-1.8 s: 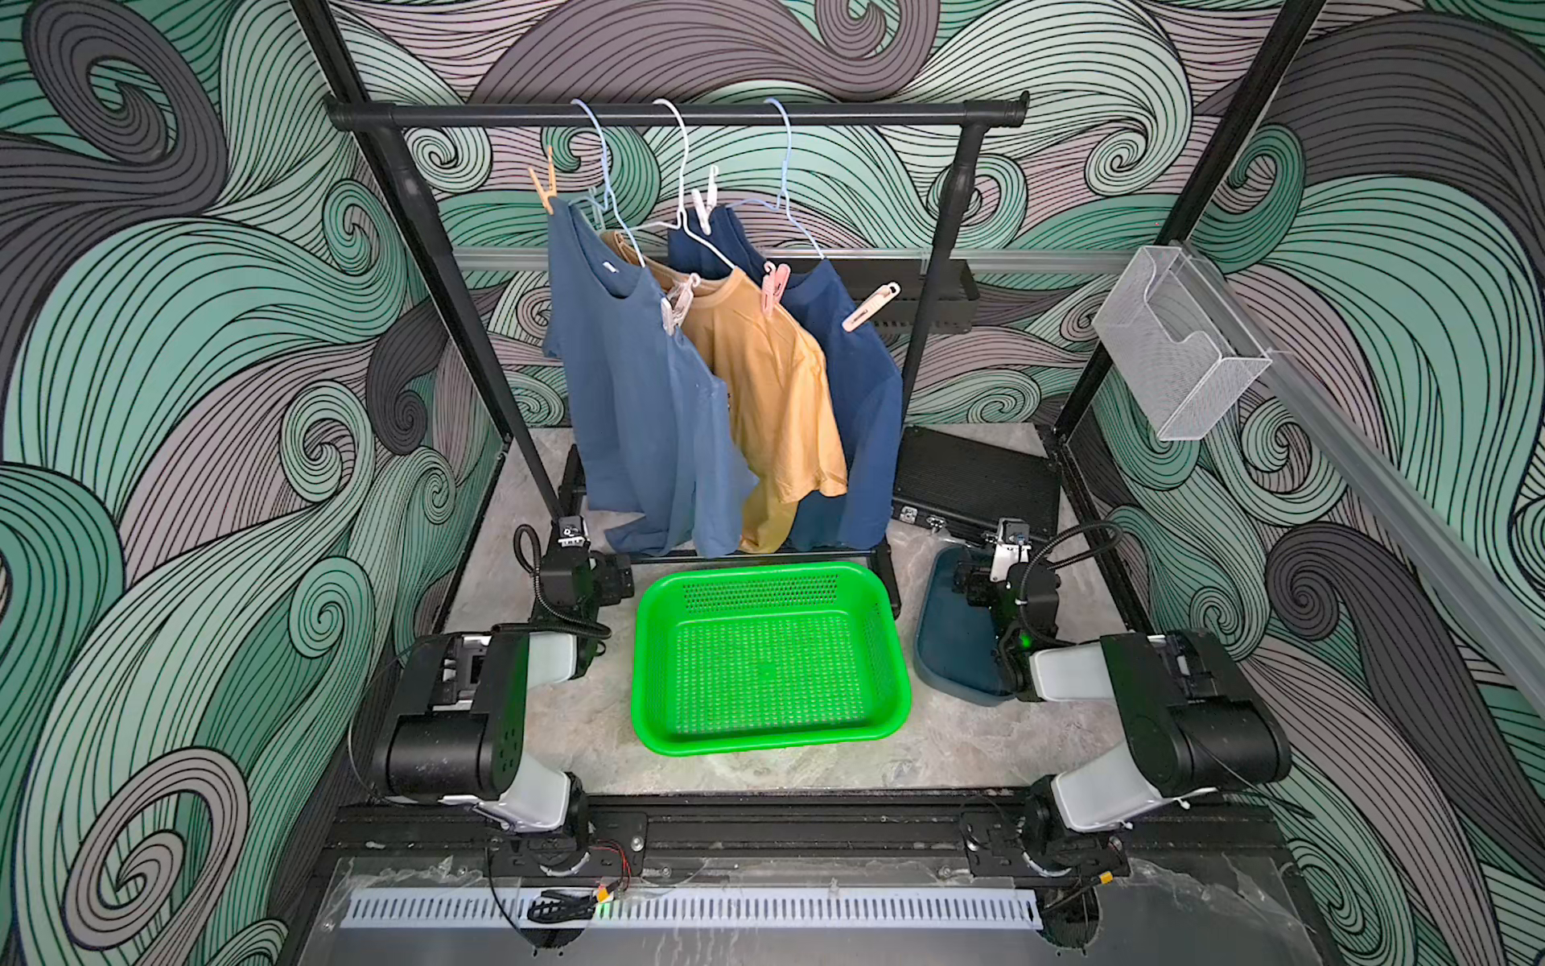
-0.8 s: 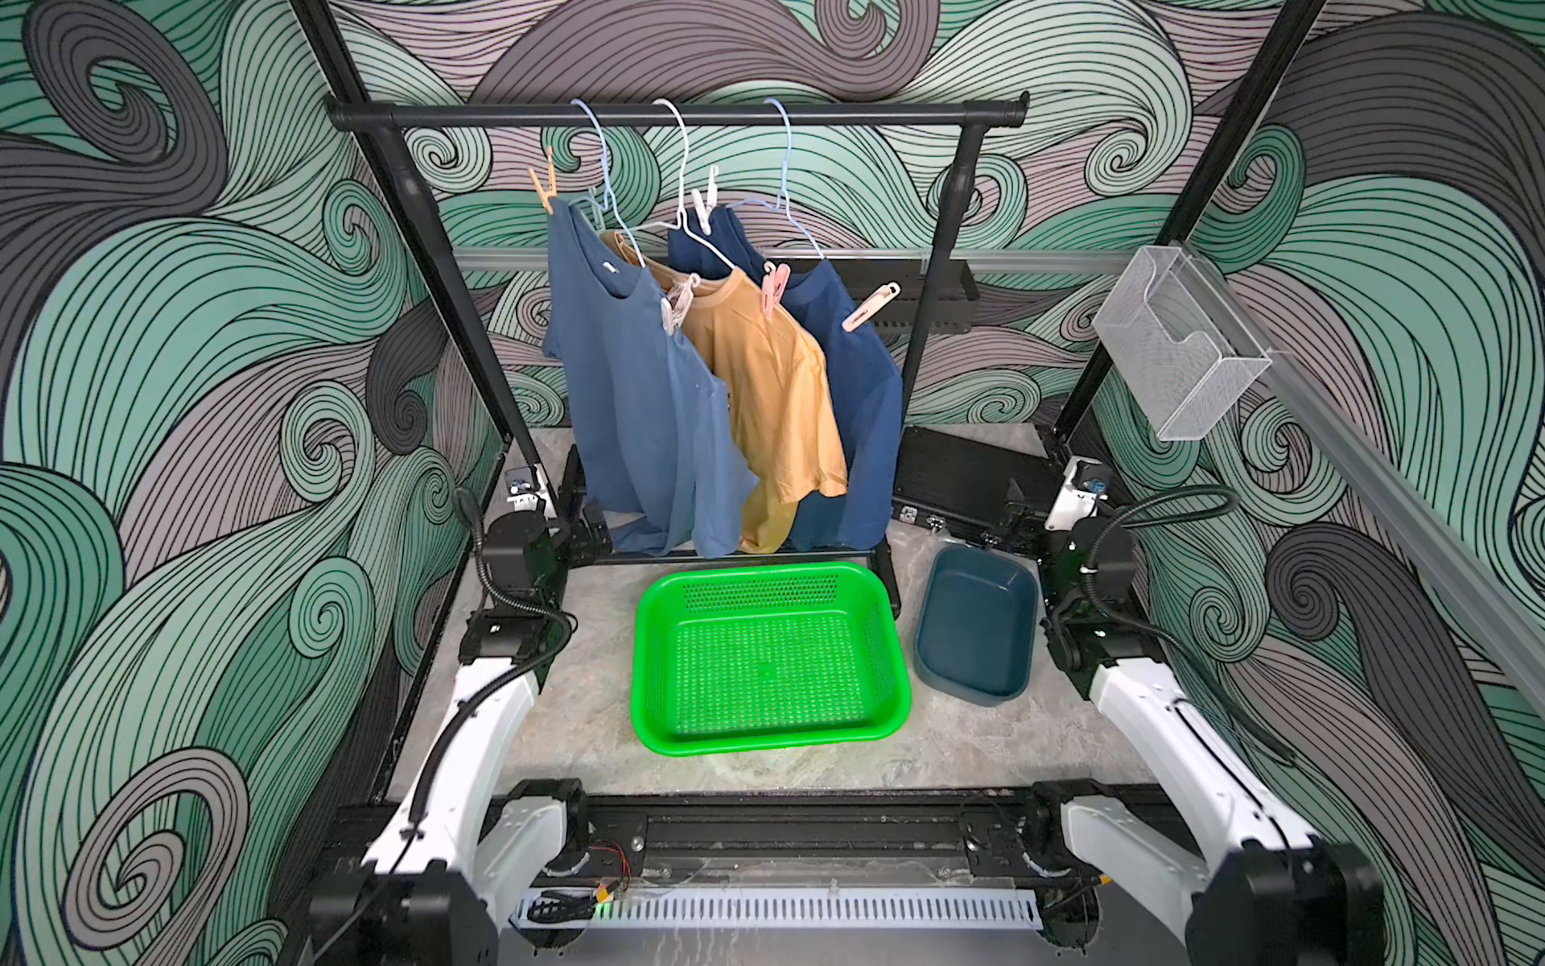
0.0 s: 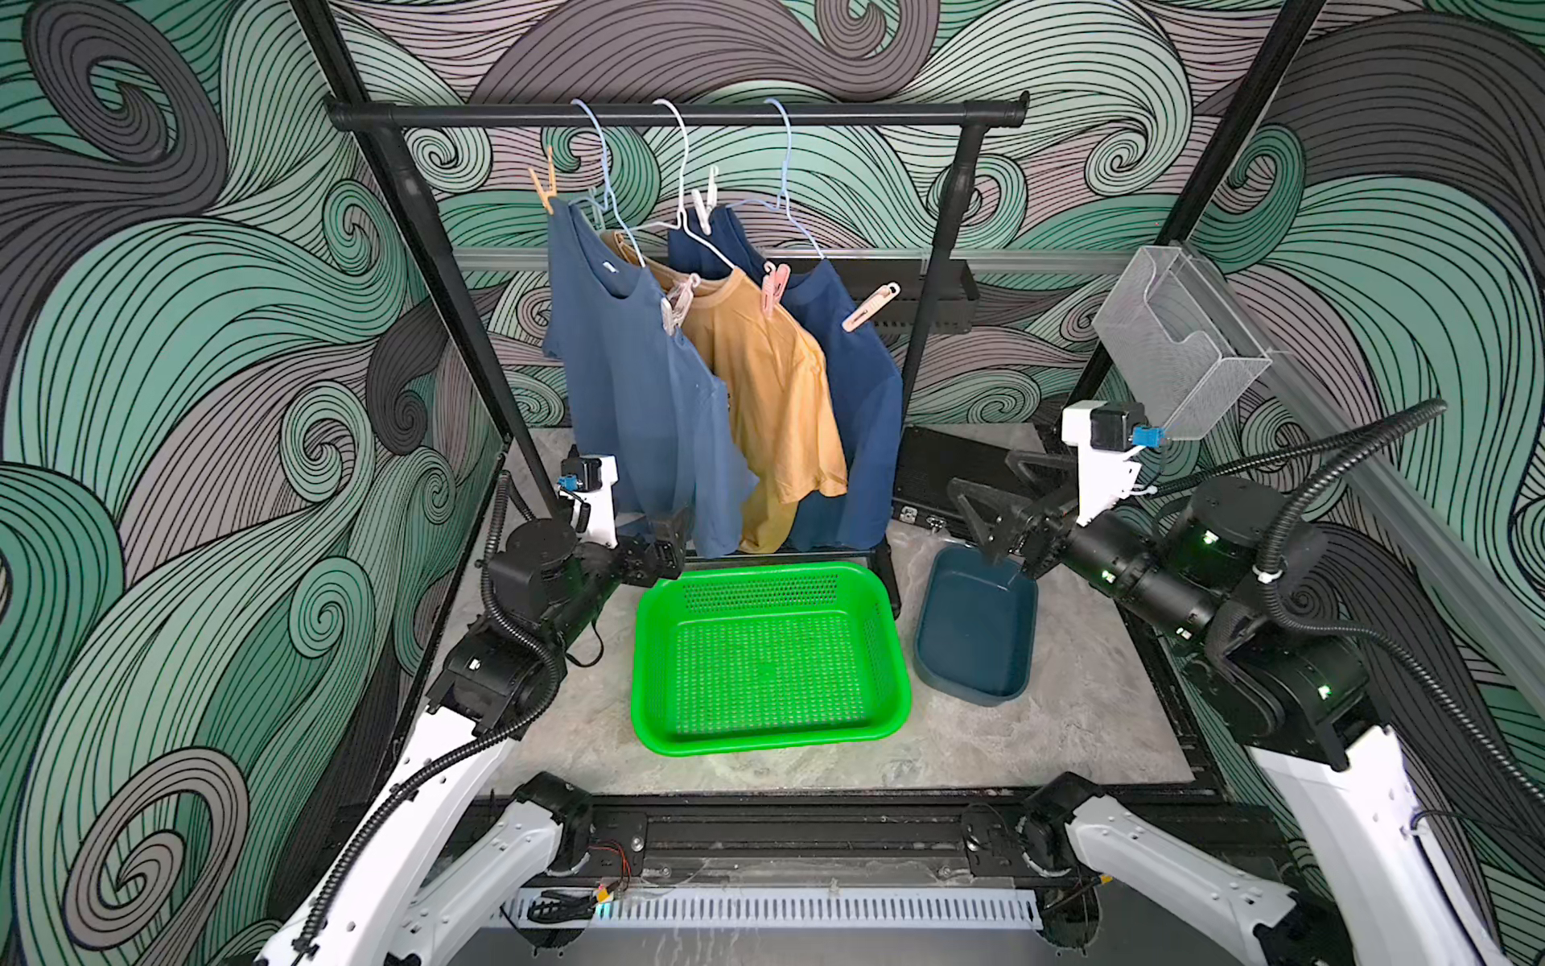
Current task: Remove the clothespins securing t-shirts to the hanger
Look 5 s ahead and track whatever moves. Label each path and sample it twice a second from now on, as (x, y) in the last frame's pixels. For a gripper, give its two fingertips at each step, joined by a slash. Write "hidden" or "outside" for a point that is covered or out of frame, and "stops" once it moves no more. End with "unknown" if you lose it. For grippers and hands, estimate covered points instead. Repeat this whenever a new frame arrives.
slate blue t-shirt: (640, 401) (640, 401) (640, 401) (640, 401) (637, 400) (624, 396) (616, 386) (623, 370) (642, 383) (666, 413) (685, 436)
light blue wire hanger: (618, 237) (618, 237) (618, 237) (618, 237) (615, 237) (600, 237) (590, 227) (598, 203) (615, 218) (635, 258) (665, 286)
pale pinkish-white clothespin: (678, 304) (678, 304) (678, 304) (677, 305) (672, 307) (665, 308) (660, 302) (674, 287) (700, 300) (729, 328) (780, 359)
orange clothespin: (546, 186) (546, 186) (546, 186) (547, 185) (546, 184) (523, 184) (508, 171) (511, 139) (522, 155) (536, 203) (541, 229)
robot's left gripper: (620, 501)/(687, 507) (620, 515)/(685, 517) (613, 529)/(679, 526) (621, 530)/(684, 524) (622, 530)/(685, 524) (622, 530)/(686, 524) (620, 533)/(683, 526) (614, 536)/(679, 529) (608, 532)/(673, 525) (597, 534)/(663, 526) (591, 543)/(657, 535)
robot's right gripper: (948, 483)/(1003, 456) (744, 509)/(795, 451) (668, 380)/(718, 348) (669, 372)/(695, 357) (668, 354)/(682, 347) (672, 349)/(674, 348) (659, 346)/(661, 344) (671, 325)/(674, 323) (717, 332)/(720, 330) (730, 377)/(733, 375) (781, 428)/(783, 426)

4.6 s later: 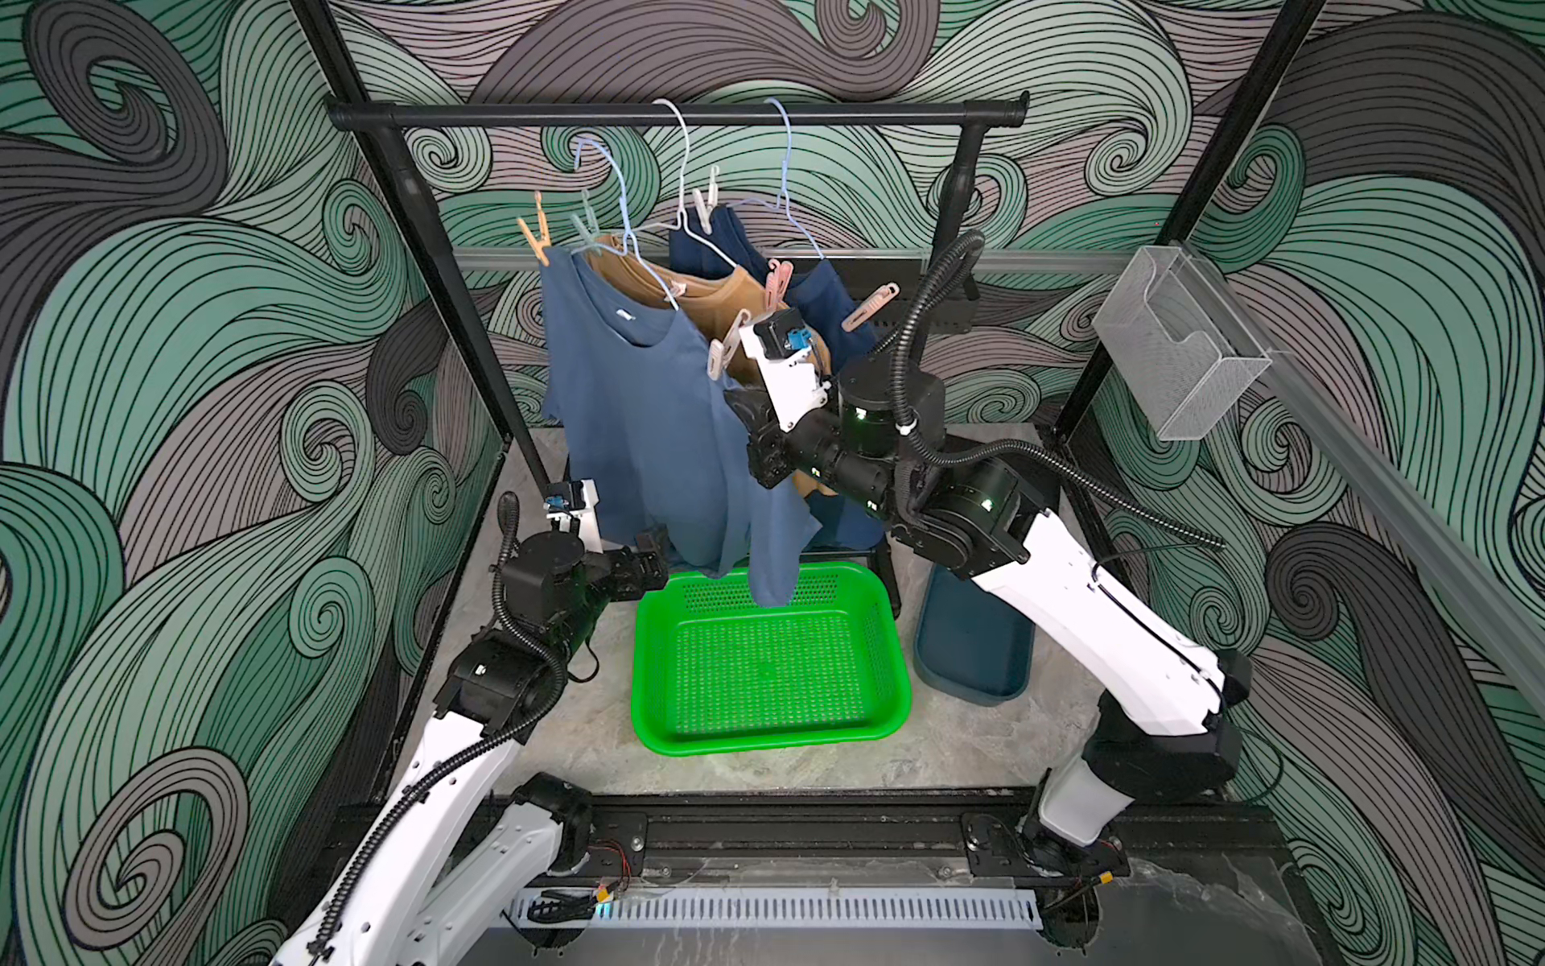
slate blue t-shirt: (666, 430) (689, 438) (712, 440) (719, 398) (768, 341) (809, 372) (814, 529) (793, 599) (792, 614) (792, 624) (792, 630)
light blue wire hanger: (633, 283) (673, 287) (712, 283) (734, 225) (833, 116) (898, 174) (809, 394) (770, 496) (749, 516) (729, 530) (717, 539)
pale pinkish-white clothespin: (727, 345) (794, 363) (862, 369) (912, 333) (1024, 278) (1079, 333) (944, 466) (889, 550) (863, 557) (838, 559) (823, 558)
orange clothespin: (536, 232) (543, 228) (546, 213) (536, 126) (570, 0) (647, 19) (671, 304) (658, 445) hidden hidden hidden
robot's left gripper: (594, 535)/(661, 527) (590, 544)/(656, 537) (592, 560)/(657, 554) (590, 563)/(655, 556) (591, 572)/(655, 564) (592, 572)/(657, 565) (602, 565)/(666, 566) (620, 556)/(682, 572) (656, 536)/(709, 577) (672, 514)/(718, 571) (688, 498)/(722, 550)
robot's right gripper: (731, 393)/(734, 392) (795, 427)/(797, 425) (850, 423)/(853, 420) (892, 390)/(894, 386) (975, 340)/(978, 336) (1015, 389)/(1018, 386) (928, 510)/(931, 507) (888, 590)/(890, 588) (851, 615)/(853, 612) (837, 591)/(838, 588) (832, 589)/(833, 586)

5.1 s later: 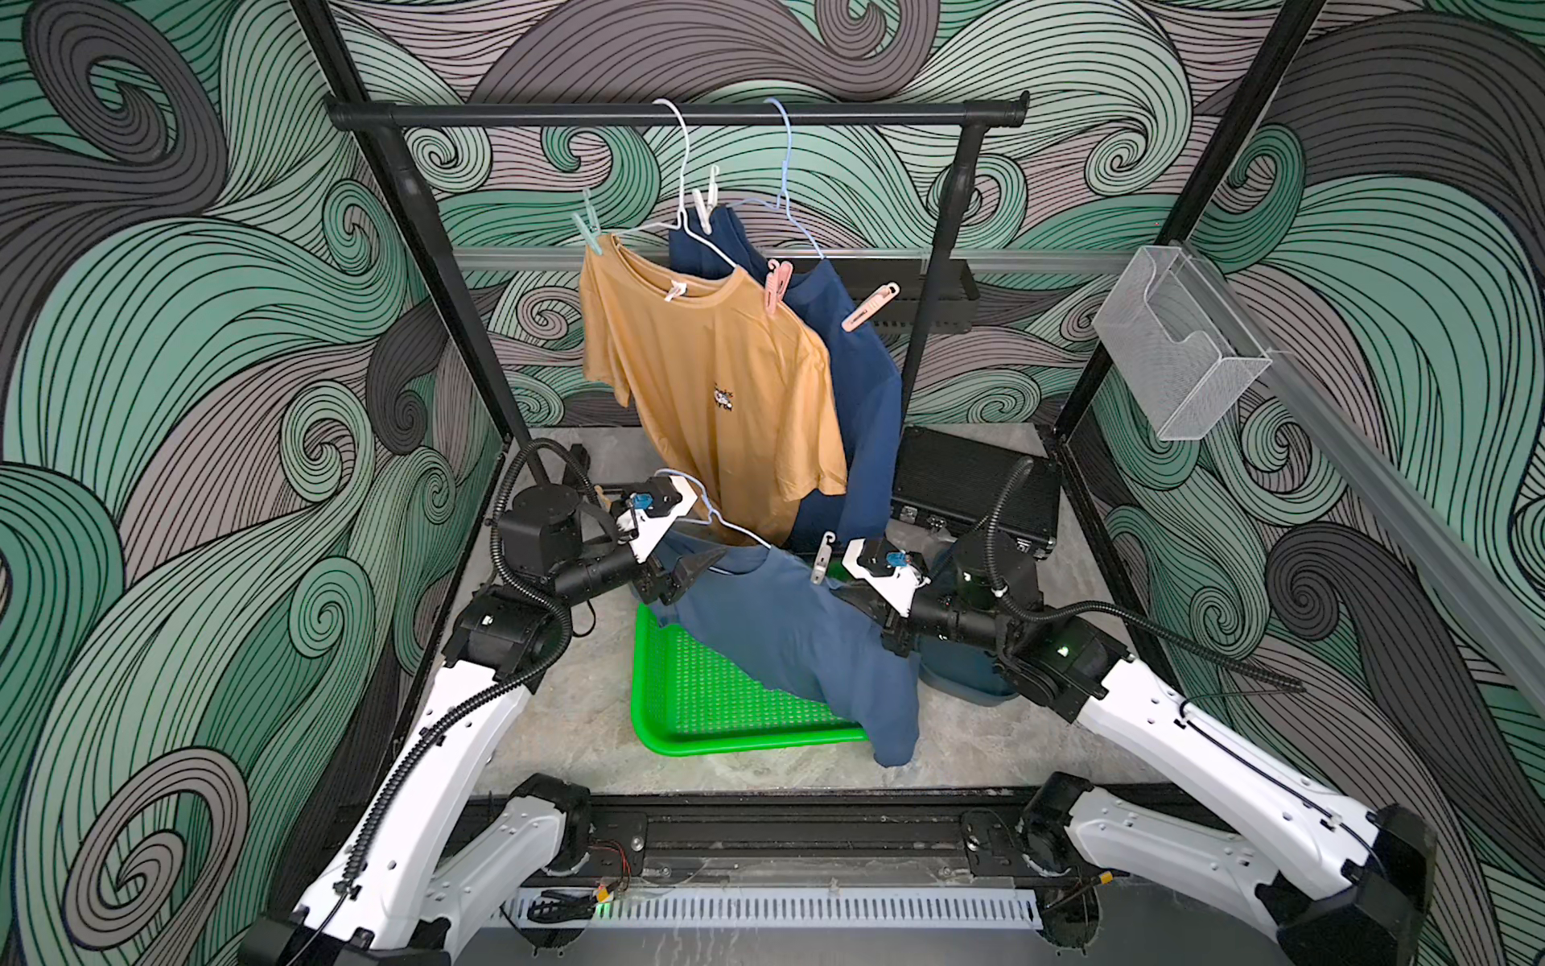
robot's left gripper: (689, 498)/(723, 550) (663, 506)/(705, 567) (689, 493)/(720, 526) (706, 477)/(727, 498) (716, 482)/(719, 484) stops
robot's right gripper: (832, 589)/(833, 586) (833, 582)/(835, 579) (832, 579)/(833, 577) (827, 580)/(828, 577) (827, 579)/(828, 576) (822, 603)/(852, 537) (818, 584)/(845, 520) (807, 575)/(822, 531) (805, 571)/(817, 537) (804, 566)/(815, 537) (806, 557)/(813, 536)

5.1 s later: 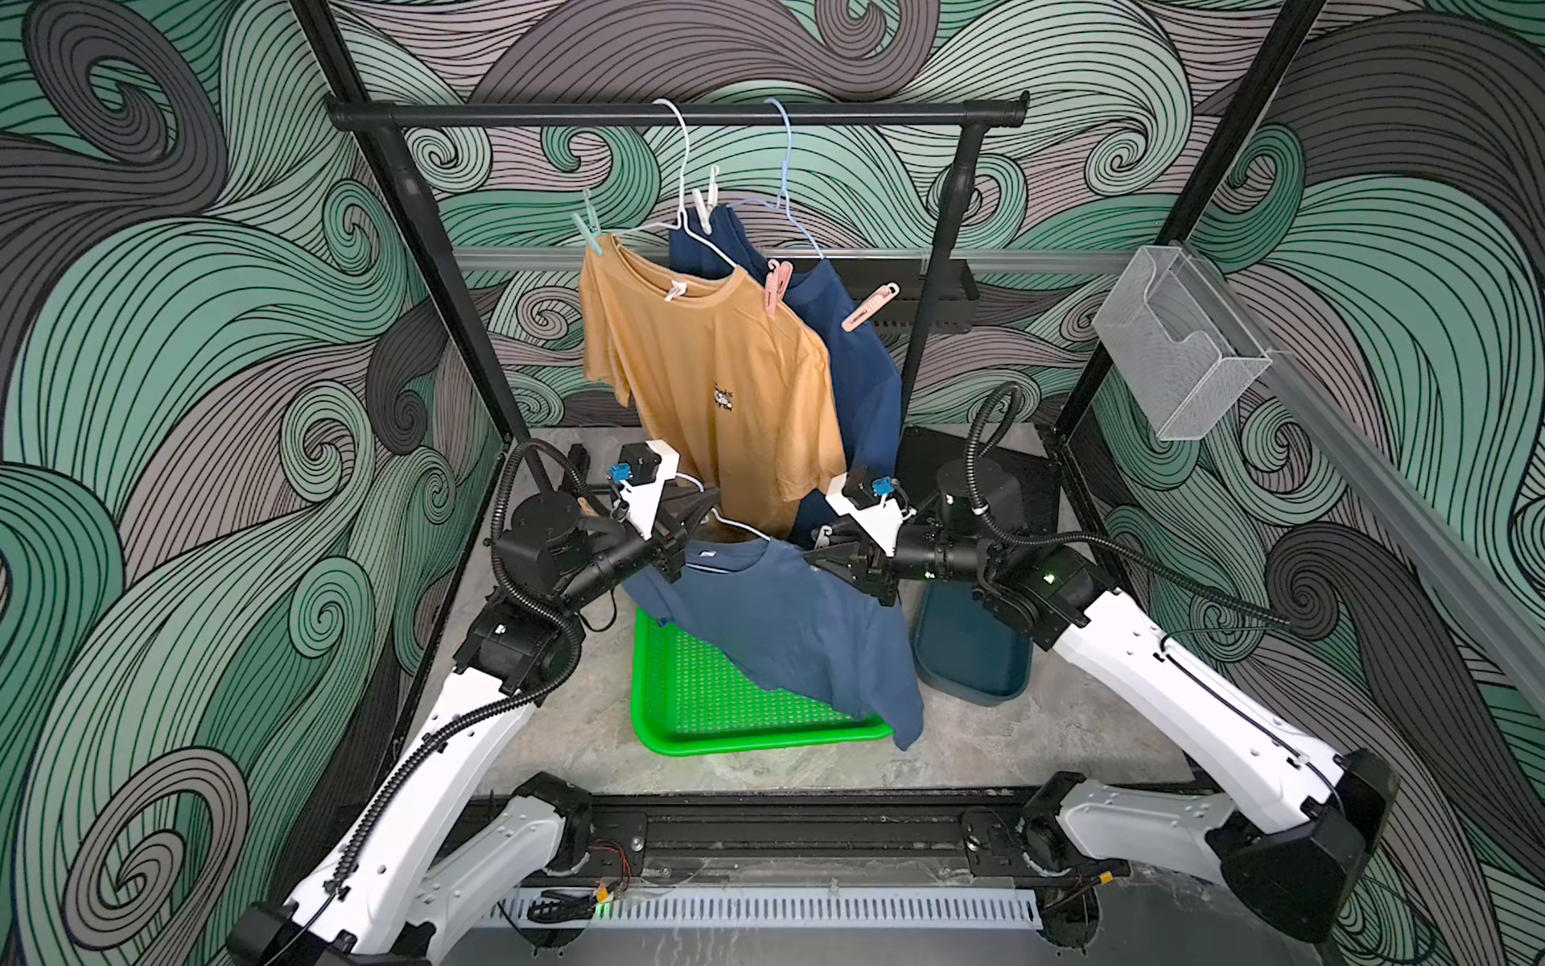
light blue wire hanger: (710, 536) (710, 539) (710, 539) (710, 539) (711, 539) (712, 541) (712, 541) (714, 543) (725, 548) (739, 554) (752, 553)
pale pinkish-white clothespin: (823, 541) (825, 545) (845, 539) hidden hidden hidden (956, 642) stops
robot's left gripper: (714, 490)/(717, 492) (711, 491)/(714, 494) (707, 491)/(710, 494) (708, 492)/(711, 495) (710, 493)/(713, 496) (711, 495)/(714, 498) (711, 496)/(714, 499) (712, 499)/(716, 502) (727, 504)/(729, 507) (744, 511)/(746, 514) (757, 509)/(760, 512)
robot's right gripper: (806, 556)/(813, 537) (811, 547)/(816, 534) (872, 533)/(881, 522) (985, 561)/(1002, 562) (982, 599)/(1001, 605) (963, 615)/(983, 623) (954, 624)/(977, 635) (947, 615)/(997, 640) (968, 609)/(1024, 636) (948, 538)/(999, 529) (801, 574)/(826, 537)

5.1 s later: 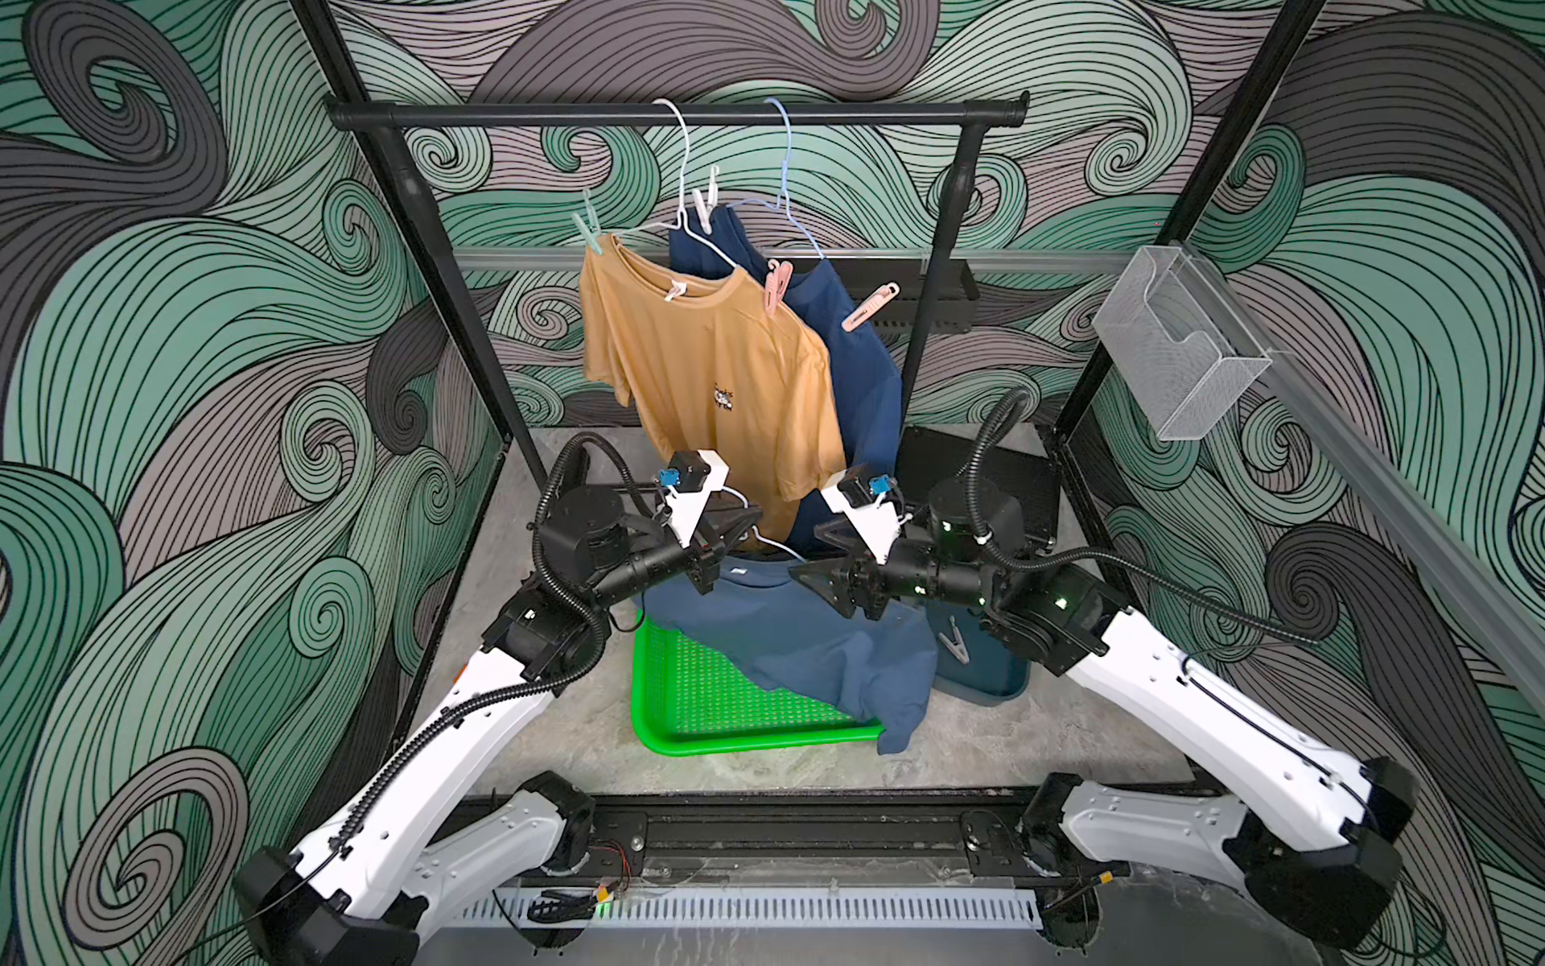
slate blue t-shirt: (804, 635) (806, 635) (806, 635) (799, 637) (789, 638) (790, 620) (803, 602) (821, 586) (839, 571) (847, 574) (852, 582)
light blue wire hanger: (753, 553) (755, 551) (756, 551) (756, 543) (756, 533) (769, 523) (799, 509) (840, 492) (880, 474) (901, 479) (917, 493)
orange clothespin: hidden hidden hidden hidden hidden (669, 478) (682, 463) (705, 438) (727, 413) (746, 421) (768, 435)
robot's left gripper: (758, 508)/(761, 512) (767, 508)/(769, 511) (763, 505)/(766, 508) (763, 503)/(766, 506) (734, 483)/(765, 516) (656, 493)/(701, 523) (616, 479)/(668, 508) (620, 470)/(672, 505) (675, 438)/(716, 497) (718, 430)/(738, 489) (731, 433)/(745, 488)
robot's right gripper: (791, 569)/(815, 533) (755, 534)/(771, 508) (746, 536)/(756, 517) (740, 528)/(744, 521) (744, 523)/(745, 521) (762, 511)/(763, 509) (809, 481)/(809, 479) (858, 449)/(858, 447) (899, 453)/(899, 450) (915, 458)/(914, 455) (927, 481)/(927, 478)

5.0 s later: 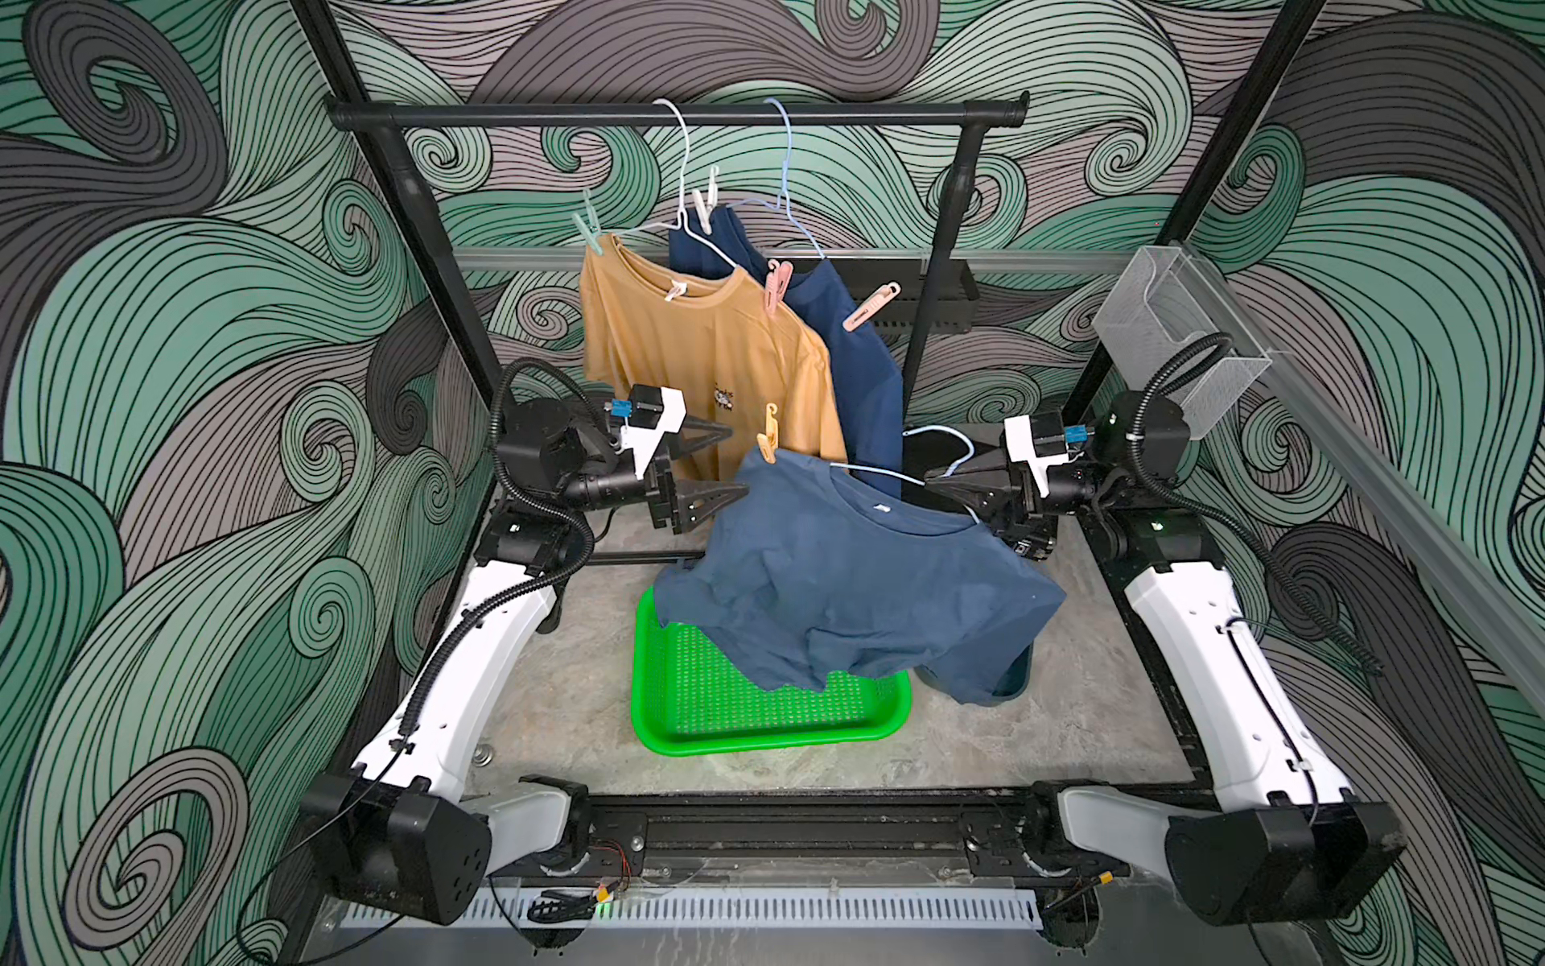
slate blue t-shirt: (852, 582) (855, 594) (855, 597) (853, 597) (852, 597) (852, 597) (852, 596) (851, 594) (843, 588) (824, 571) (804, 554)
light blue wire hanger: (917, 493) (920, 517) (915, 519) (913, 517) (912, 517) (912, 518) (912, 518) (909, 514) (896, 508) (852, 489) (808, 470)
orange clothespin: (768, 435) (768, 461) (765, 466) (763, 466) (763, 467) (761, 470) (760, 472) (759, 466) (745, 457) (719, 475) (692, 492)
robot's left gripper: (731, 432)/(745, 488) (746, 449)/(751, 497) (763, 448)/(762, 482) (772, 461)/(770, 484) (773, 458)/(771, 481) (773, 464)/(772, 472) (772, 459)/(772, 467) (769, 447)/(770, 454) (759, 433)/(763, 441) (723, 404)/(729, 412) (690, 447)/(697, 454)
robot's right gripper: (927, 481)/(927, 478) (931, 506)/(931, 503) (929, 509)/(929, 506) (925, 507)/(925, 504) (925, 507)/(925, 504) (925, 507)/(925, 504) (924, 507)/(924, 504) (924, 504)/(923, 501) (915, 506)/(915, 503) (907, 485)/(907, 482) (857, 452)/(857, 448)

